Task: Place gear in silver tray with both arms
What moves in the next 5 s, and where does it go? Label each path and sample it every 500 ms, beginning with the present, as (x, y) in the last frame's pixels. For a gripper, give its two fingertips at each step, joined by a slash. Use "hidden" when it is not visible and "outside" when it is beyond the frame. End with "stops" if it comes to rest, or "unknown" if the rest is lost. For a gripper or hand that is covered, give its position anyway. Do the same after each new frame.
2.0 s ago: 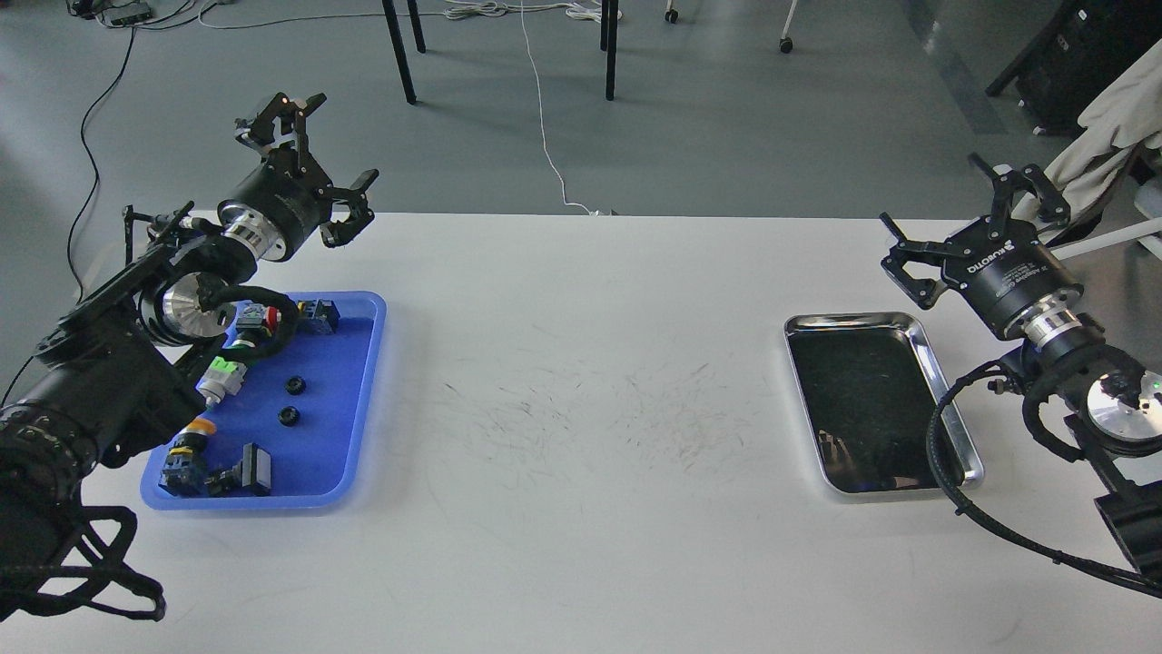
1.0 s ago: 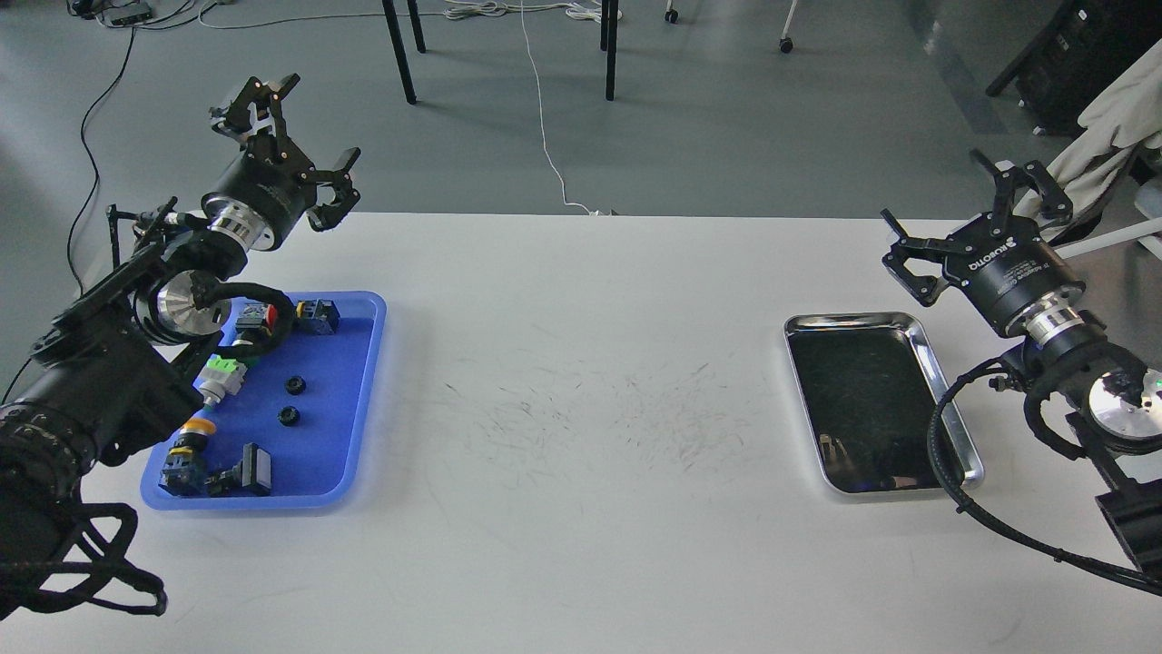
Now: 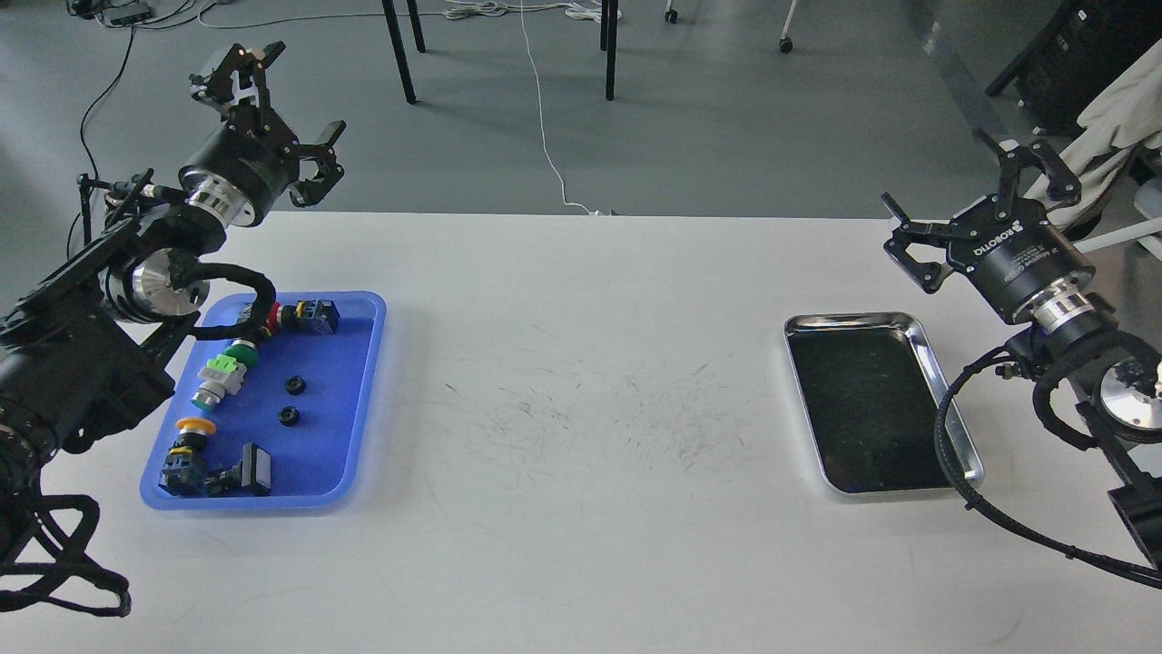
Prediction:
small black gear: (294, 385) (294, 385) (294, 385) hidden hidden hidden (294, 385) (295, 382) (334, 311) (546, 295) (710, 374)
robot's left gripper: (273, 51)/(333, 121) (297, 46)/(331, 128) (360, 241)/(322, 282) (341, 372)/(282, 366) (333, 380)/(276, 362) (322, 383)/(269, 366) (308, 394)/(272, 384) (296, 395)/(290, 393) (316, 313)/(310, 311) (582, 288)/(576, 284) (688, 359)/(682, 355)
robot's right gripper: (975, 133)/(891, 192) (984, 136)/(900, 195) (990, 151)/(907, 207) (997, 151)/(914, 205) (989, 155)/(908, 210) (996, 162)/(914, 215) (991, 159)/(910, 212) (987, 158)/(906, 212) (987, 158)/(906, 212) (979, 143)/(900, 200) (1003, 141)/(923, 201)

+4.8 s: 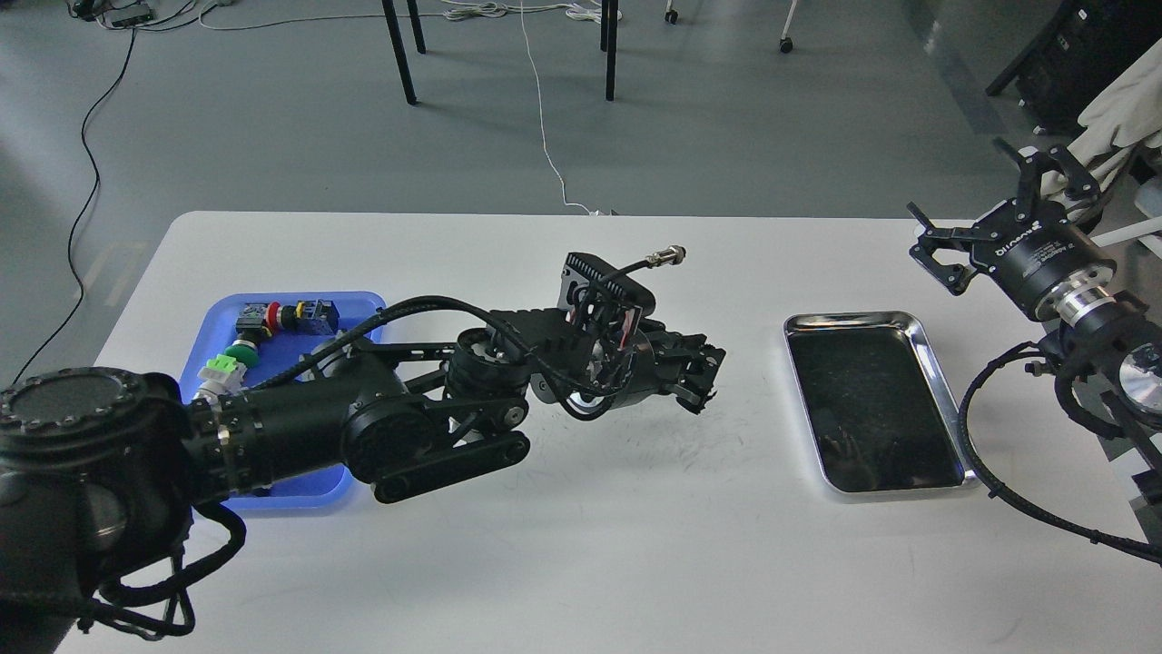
small black gear: (714, 354) (703, 407) (697, 445) hidden (692, 458) stops
robot's left gripper: (715, 354)/(709, 349) (688, 386)/(682, 381) (700, 453)/(685, 443) (737, 469)/(682, 433) (737, 272)/(675, 288) (497, 122)/(483, 185) (415, 133)/(414, 199) (410, 129)/(409, 194) (402, 124)/(402, 188) (399, 114)/(401, 179) (398, 113)/(400, 178)
robot's right gripper: (996, 142)/(916, 201) (1005, 141)/(924, 201) (1001, 146)/(922, 205) (994, 149)/(915, 208) (953, 129)/(881, 197) (773, 158)/(764, 241) (645, 354)/(710, 377) (639, 451)/(703, 431) (660, 466)/(715, 441) (678, 458)/(710, 443) (688, 459)/(705, 451)

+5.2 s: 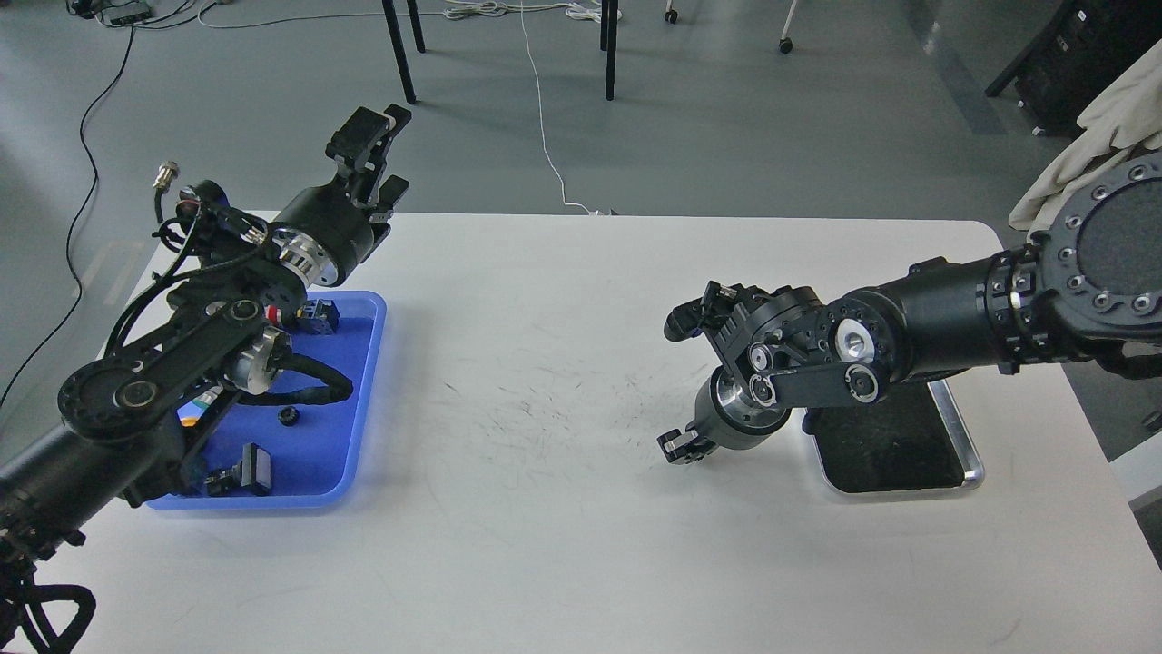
small black gear: (690, 454) (800, 313) (891, 352) (875, 367) stops
robot's left gripper: (397, 112)/(399, 177) (401, 113)/(403, 178) (408, 117)/(410, 182) (405, 114)/(407, 179) (403, 114)/(404, 179) (370, 101)/(386, 172) (312, 116)/(359, 183) (302, 127)/(349, 195) (347, 190)/(331, 249) (345, 367)/(287, 347) (311, 408)/(263, 388)
robot's right gripper: (694, 453)/(697, 452) (789, 316)/(791, 315) (897, 357)/(901, 356) (836, 357)/(907, 356) (840, 229)/(908, 248) outside/(922, 47) (930, 132)/(861, 197) (901, 174)/(831, 234) (903, 172)/(833, 232) (906, 169)/(836, 229) (910, 164)/(840, 224)

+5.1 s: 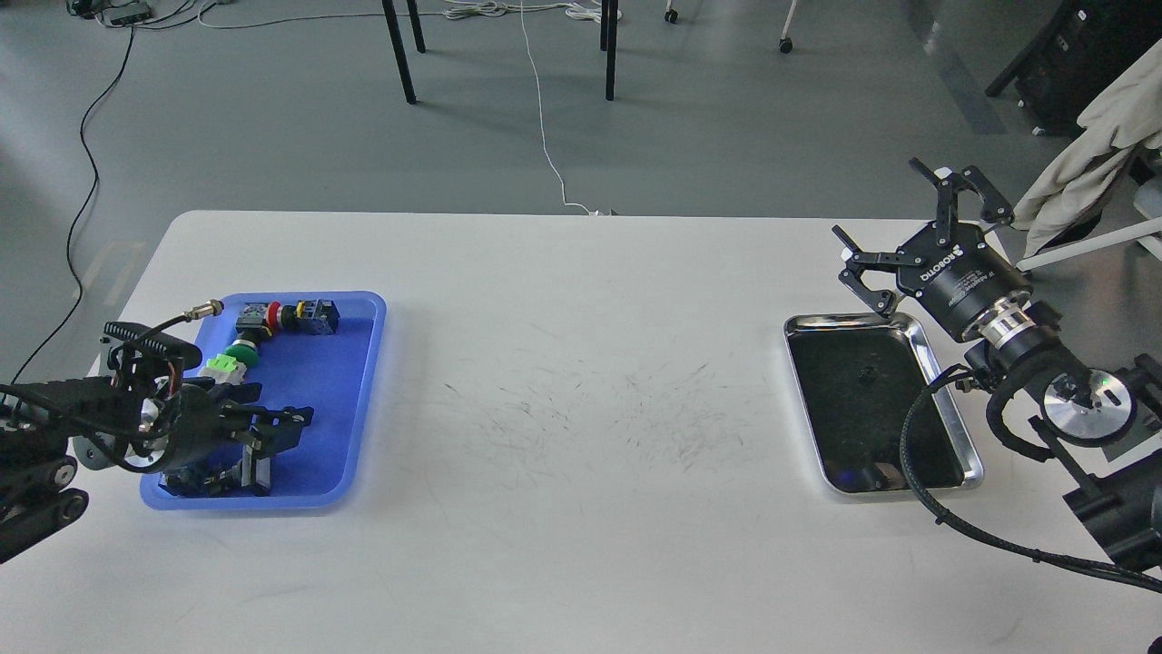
small black gear: (289, 416) (289, 416) (289, 416) (290, 405) (426, 310) (601, 317) (647, 381) (692, 442) (698, 459) hidden hidden
robot's left gripper: (310, 411)/(263, 391) (299, 413)/(272, 402) (284, 421)/(284, 421) (288, 404)/(288, 404) (396, 254)/(396, 254) (621, 338)/(621, 338) (721, 435)/(720, 434) (692, 438)/(691, 438) (709, 450)/(705, 447) (714, 474)/(691, 458) (738, 469)/(678, 431)
robot's right gripper: (910, 163)/(840, 224) (911, 162)/(840, 223) (911, 162)/(840, 223) (911, 153)/(840, 215) (922, 137)/(849, 200) (954, 128)/(879, 193) (954, 131)/(879, 196) (952, 134)/(878, 199) (948, 134)/(874, 198) (940, 139)/(867, 203) (923, 135)/(852, 201)

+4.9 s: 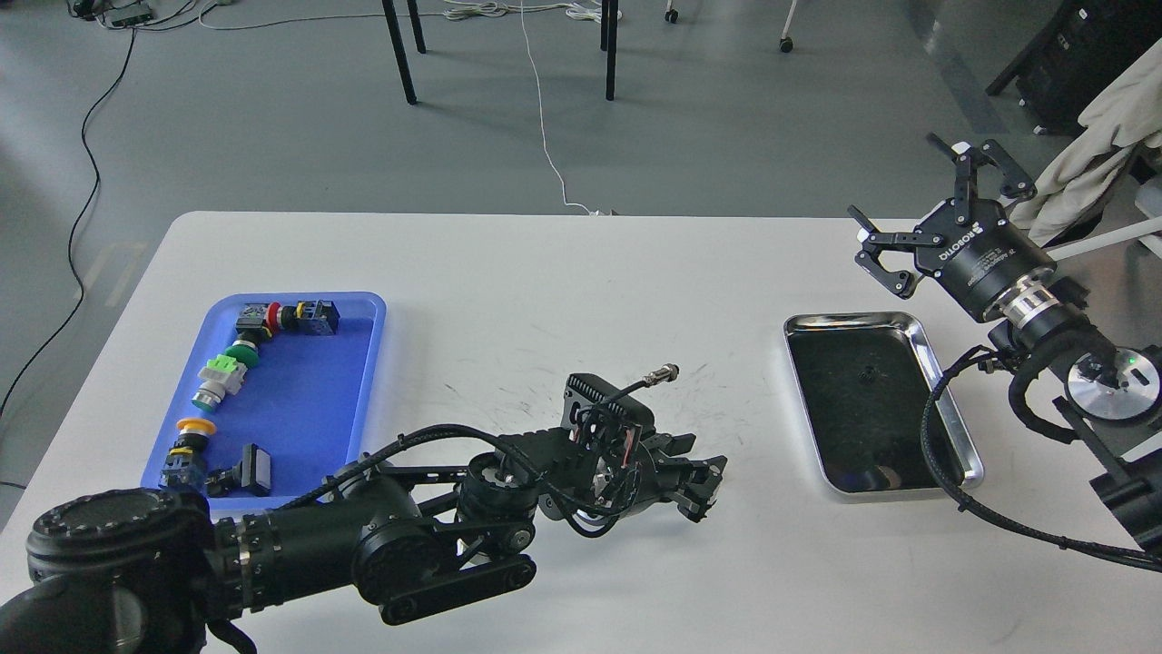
small black gear: hidden hidden (695, 472) (695, 472) (695, 472) (695, 472) (695, 472) (695, 472) (695, 472) (674, 346) (833, 402)
robot's left gripper: (732, 470)/(683, 437) (708, 325)/(644, 325) (519, 154)/(499, 216) (370, 139)/(389, 210) (363, 148)/(384, 218) (361, 147)/(383, 216) (360, 146)/(382, 215) (353, 138)/(377, 208) stops
robot's right gripper: (926, 138)/(855, 203) (874, 134)/(809, 208) (718, 153)/(728, 236) (544, 399)/(616, 396) (630, 437)/(696, 418) (657, 471)/(716, 450) (672, 482)/(726, 461) (682, 486)/(722, 470) (705, 471)/(706, 470) (664, 337)/(665, 337) (861, 401)/(862, 401)

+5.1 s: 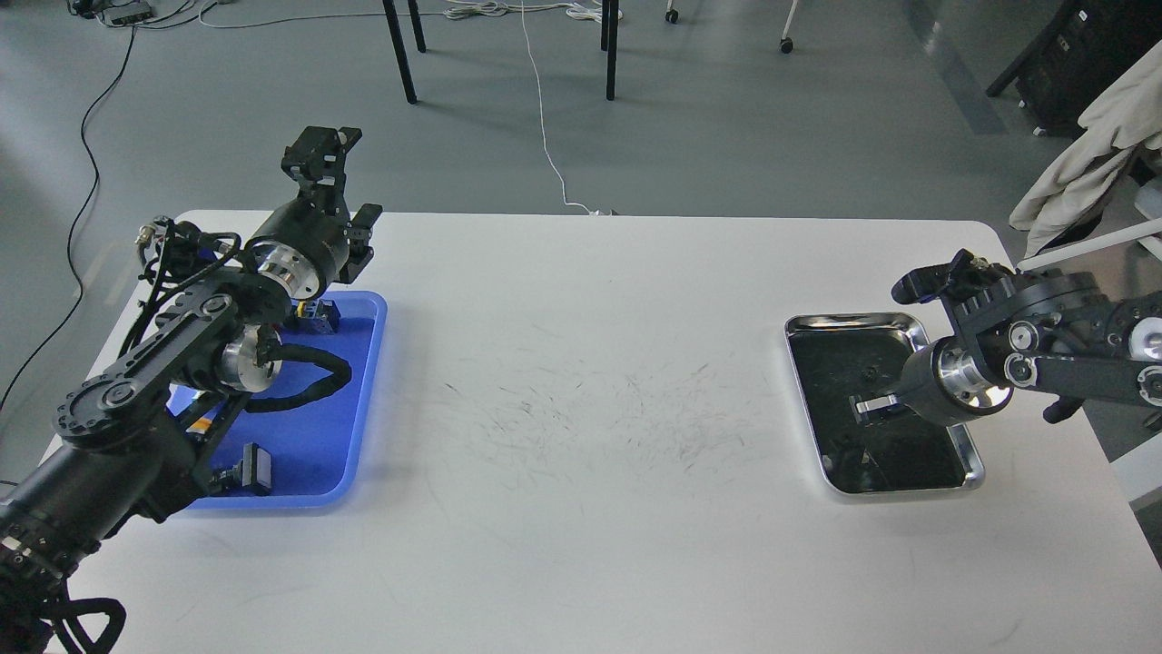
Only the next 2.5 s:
robot's left gripper: (350, 134)/(372, 204) (353, 136)/(375, 205) (352, 136)/(374, 205) (333, 124)/(359, 195) (307, 104)/(350, 175) (301, 133)/(354, 196)
robot's right gripper: (866, 413)/(867, 413) (882, 431)/(887, 430) (847, 423)/(914, 411) (791, 137)/(825, 193) (894, 72)/(828, 143) (882, 137)/(808, 192)

